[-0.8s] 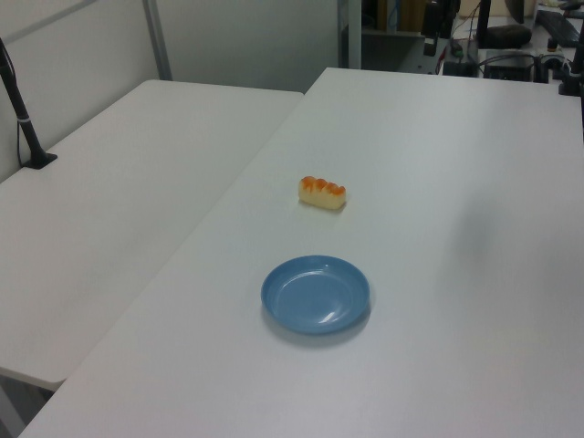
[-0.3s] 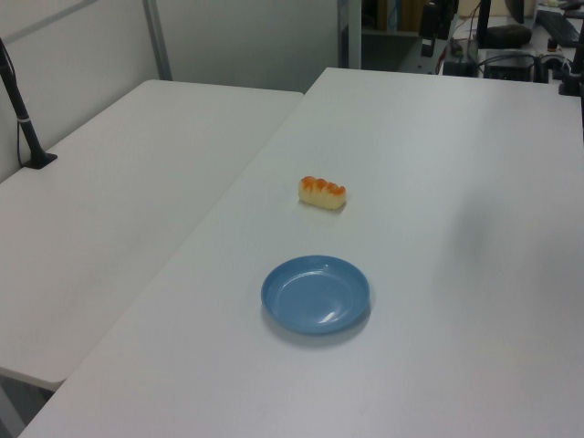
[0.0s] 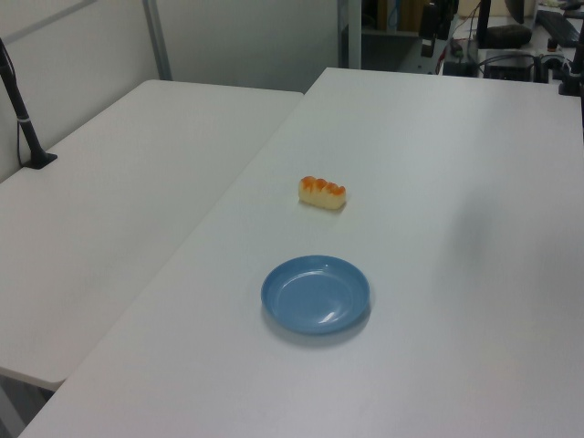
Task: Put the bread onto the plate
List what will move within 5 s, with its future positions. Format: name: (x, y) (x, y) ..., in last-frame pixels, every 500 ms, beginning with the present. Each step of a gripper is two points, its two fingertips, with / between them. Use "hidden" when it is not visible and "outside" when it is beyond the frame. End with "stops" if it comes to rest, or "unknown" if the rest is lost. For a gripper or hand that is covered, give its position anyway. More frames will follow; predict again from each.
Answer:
small bread loaf: (322, 193) (322, 193) (322, 193) (322, 193) (322, 193) (322, 193) (322, 193) (322, 193) (321, 195) (322, 195) (329, 233)
gripper: (441, 41)/(427, 57) (440, 43)/(429, 60) (441, 43)/(430, 60) (441, 43)/(430, 60) (433, 46)/(422, 63) (388, 92)/(369, 108) (358, 155)/(337, 174) (345, 180)/(320, 196) (335, 193)/(318, 204) (331, 190)/(316, 202) (345, 230)/(333, 246)

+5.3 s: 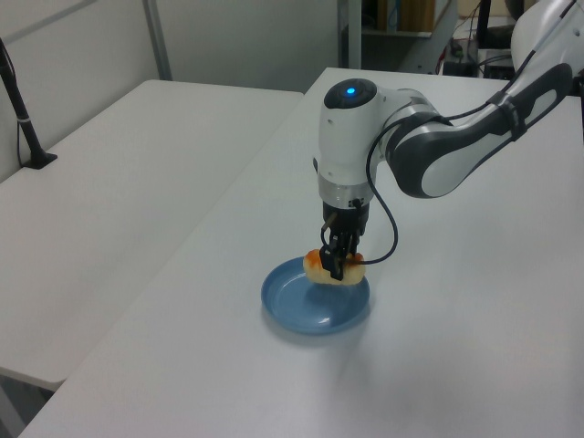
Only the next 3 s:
small bread loaf: (334, 268) (318, 280) (319, 294) stops
gripper: (349, 259)/(337, 277) (332, 274)/(316, 290) (333, 269)/(306, 297) (347, 187)/(320, 213) (400, 90)/(372, 111) (440, 44)/(420, 63) (447, 34)/(431, 52)

